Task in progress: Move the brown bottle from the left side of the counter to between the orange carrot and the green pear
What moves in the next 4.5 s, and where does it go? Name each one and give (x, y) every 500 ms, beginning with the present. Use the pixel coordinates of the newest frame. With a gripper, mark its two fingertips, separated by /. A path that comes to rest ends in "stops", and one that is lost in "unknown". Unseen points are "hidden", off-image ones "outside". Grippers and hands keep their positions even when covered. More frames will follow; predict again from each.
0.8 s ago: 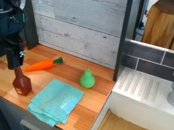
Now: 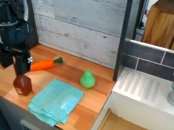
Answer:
brown bottle: (21, 81) (23, 80) (23, 80) (23, 80) (35, 67) (48, 55) (57, 59) (66, 62) (71, 65) (71, 65)
robot gripper: (6, 66)/(22, 74) (8, 66)/(24, 73) (12, 66)/(25, 72) (14, 67)/(22, 70) (25, 54)/(32, 56) (38, 41)/(45, 43) (49, 45)/(56, 48) (59, 49)/(68, 52) (58, 52)/(69, 56) (39, 52)/(56, 58)

